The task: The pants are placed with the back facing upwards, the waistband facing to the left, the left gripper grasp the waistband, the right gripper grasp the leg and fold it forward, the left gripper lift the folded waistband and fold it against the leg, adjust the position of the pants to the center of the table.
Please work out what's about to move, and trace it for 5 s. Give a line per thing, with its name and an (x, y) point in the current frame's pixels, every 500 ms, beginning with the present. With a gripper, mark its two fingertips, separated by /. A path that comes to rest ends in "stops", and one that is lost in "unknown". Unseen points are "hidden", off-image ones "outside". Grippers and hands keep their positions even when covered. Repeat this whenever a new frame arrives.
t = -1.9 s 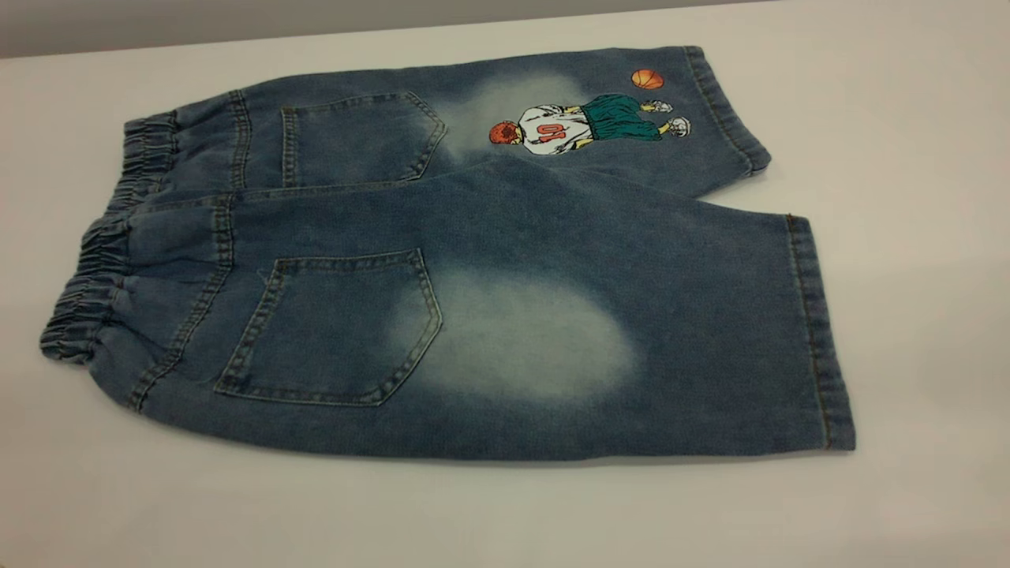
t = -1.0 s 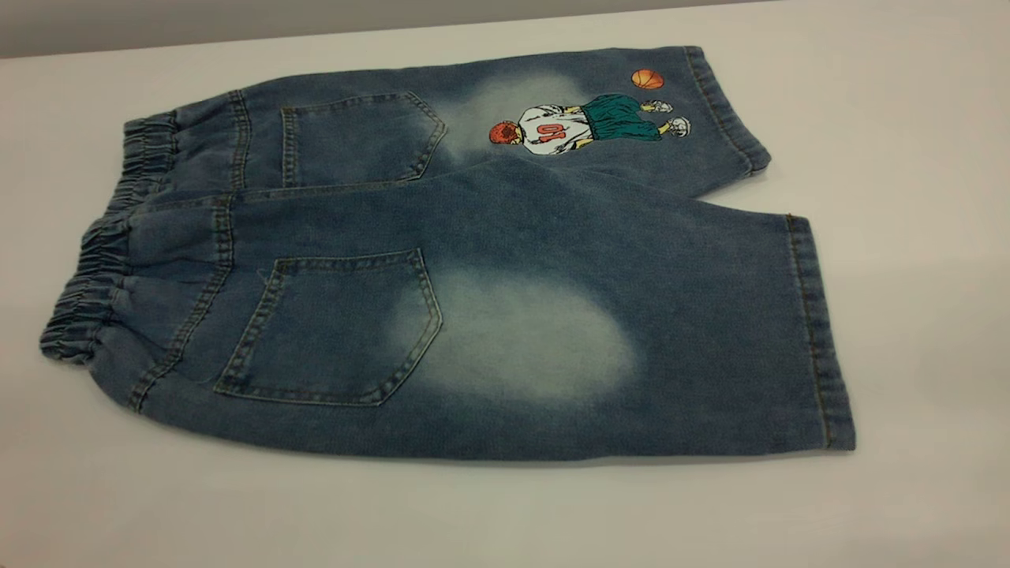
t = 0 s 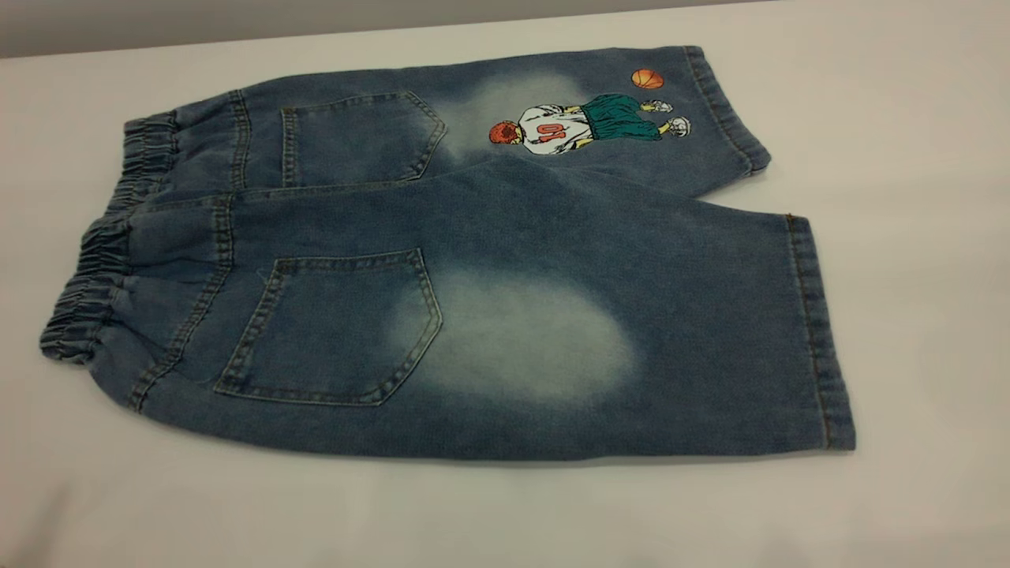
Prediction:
left gripper: outside outside (58, 293)/(0, 316) (83, 306)/(15, 328) (117, 322)/(40, 344) (134, 317)/(108, 327) (126, 320)/(116, 324) (118, 297)/(109, 302) (112, 275)/(104, 280) (109, 269)/(101, 274) (88, 248)/(80, 253)
right gripper: outside outside (974, 49)/(1008, 107) (975, 47)/(1008, 105) (977, 45)/(1008, 103) (972, 56)/(1008, 115) (922, 201)/(1005, 263) (849, 309)/(939, 370) (791, 383)/(869, 440) (750, 367)/(805, 411) (762, 336)/(775, 345)

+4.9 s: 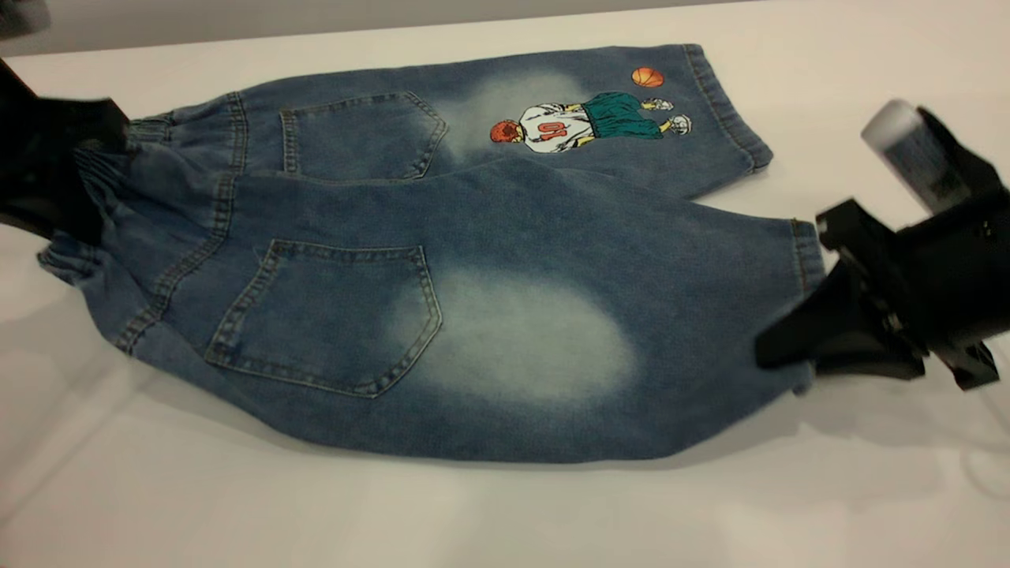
blue denim shorts: (442, 252) (428, 264) (414, 301) (398, 271) (381, 241) (366, 213) (350, 186) (342, 171) (350, 191) (350, 204) (348, 212)
left gripper: (96, 241)/(88, 246) (61, 280)/(51, 285) (35, 325)/(24, 330) (68, 254)/(60, 260) (102, 182)/(95, 190) (81, 158)/(76, 167) (51, 144)/(45, 153) (31, 152)/(27, 161) (42, 216)/(37, 225) (54, 210)/(46, 230) (99, 152)/(55, 239)
right gripper: (759, 358)/(772, 366) (786, 280)/(798, 290) (847, 260)/(860, 271) outside outside outside outside (608, 9)/(615, 12) (611, 43)/(618, 53) (598, 40)/(620, 71) (568, 3)/(588, 70)

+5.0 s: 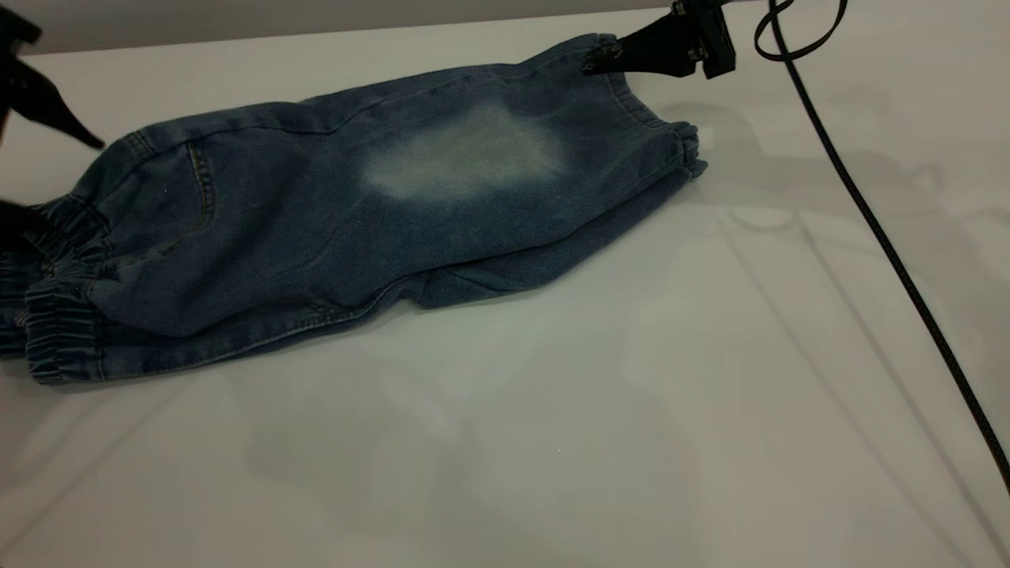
blue denim shorts: (347, 213) (347, 213) (347, 213) (347, 213) (347, 213) (347, 213) (347, 213) (350, 213) (353, 209) (350, 200) (348, 191)
left gripper: (103, 147)/(55, 240) outside outside outside outside outside outside (63, 283)/(25, 310) (82, 297)/(63, 310) (70, 258)/(56, 270) (57, 219)/(49, 229)
right gripper: (565, 0)/(585, 69) (558, 0)/(578, 70) (550, 0)/(571, 71) (544, 0)/(565, 71) (545, 0)/(565, 72) (547, 0)/(567, 77) (548, 0)/(568, 80) (548, 0)/(568, 80) (521, 12)/(551, 89) (454, 41)/(508, 112) (388, 70)/(465, 134)

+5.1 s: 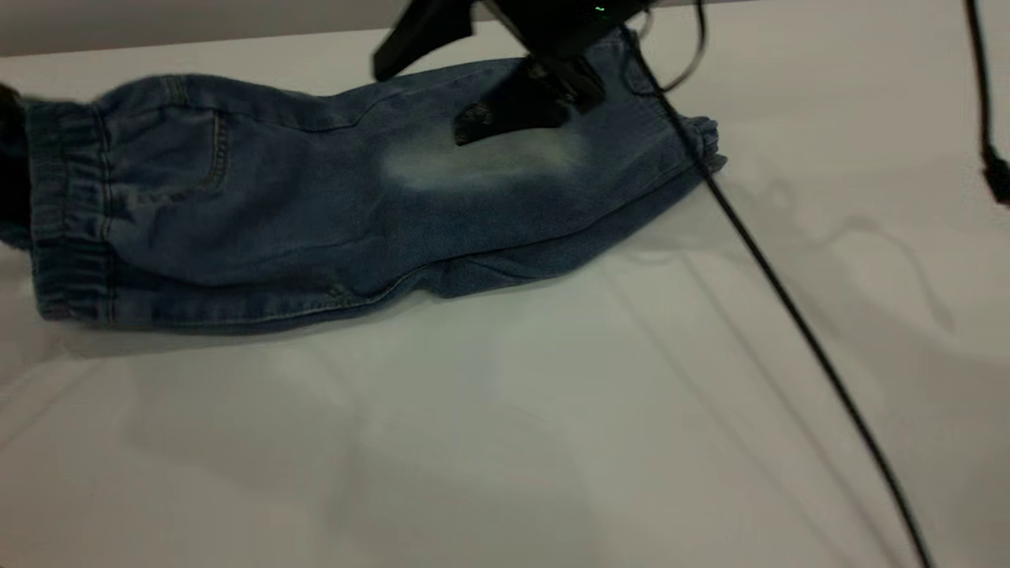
blue denim shorts: (347, 189) (321, 183) (297, 180) (282, 184) (282, 182) (321, 194) (352, 196) (375, 195) (408, 193) (416, 198) (417, 200)
left gripper: (55, 213)/(47, 222) (38, 110)/(30, 120) (28, 21)/(21, 32) (47, 8)/(39, 19) outside outside outside outside (454, 60)/(448, 69) outside outside
right gripper: (377, 74)/(458, 137) (277, 154)/(367, 198) (188, 220)/(287, 246) (231, 216)/(326, 227) (365, 218)/(447, 216) (343, 180)/(428, 183) (363, 82)/(445, 90) outside outside outside outside

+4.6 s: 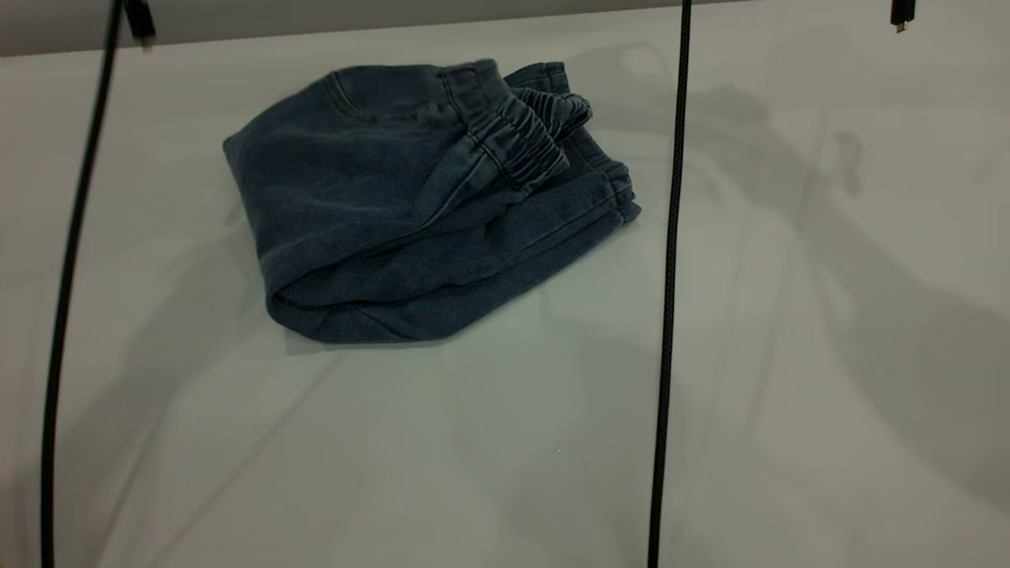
blue denim shorts: (417, 200) (417, 200) (417, 201) (419, 202) (430, 200) (444, 195) (508, 170) stops
right gripper: outside outside outside (384, 185)/(450, 153) (422, 206)/(489, 170) (439, 213)/(517, 187) (491, 180)/(570, 161) (465, 50)/(552, 46) outside outside outside

